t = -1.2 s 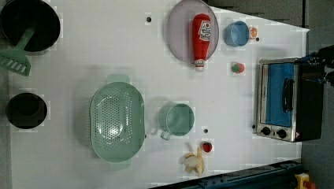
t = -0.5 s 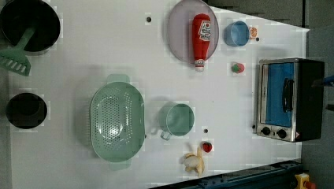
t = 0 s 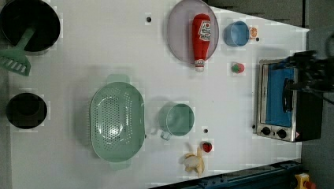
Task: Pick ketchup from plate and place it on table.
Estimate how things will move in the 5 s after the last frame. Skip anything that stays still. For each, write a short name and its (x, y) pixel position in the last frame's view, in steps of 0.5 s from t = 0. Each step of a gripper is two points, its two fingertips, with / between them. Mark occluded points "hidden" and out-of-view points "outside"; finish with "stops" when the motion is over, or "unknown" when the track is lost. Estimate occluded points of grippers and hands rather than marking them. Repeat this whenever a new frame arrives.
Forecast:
red ketchup bottle: (201, 40) (201, 40) (201, 40) (201, 40) (201, 40) (199, 40) (199, 37) (217, 37) (264, 36) (295, 46) (277, 77)
robot gripper: (271, 67)/(287, 87) (250, 61)/(262, 75) (229, 55)/(237, 62) (208, 49)/(212, 50) (197, 44)/(207, 46) (190, 45)/(204, 46) (190, 44)/(205, 43) (208, 43)/(223, 42) (253, 41)/(268, 39) (282, 50)/(299, 48) (265, 78)/(281, 75)

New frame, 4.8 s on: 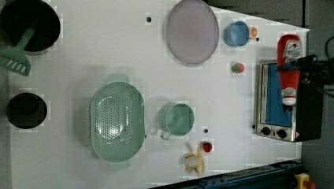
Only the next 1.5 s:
red ketchup bottle: (289, 67) (258, 90) (241, 97) (223, 105)
robot gripper: (277, 68)/(293, 66) (247, 92)/(262, 88) (234, 97)/(247, 94) (221, 102)/(232, 101)

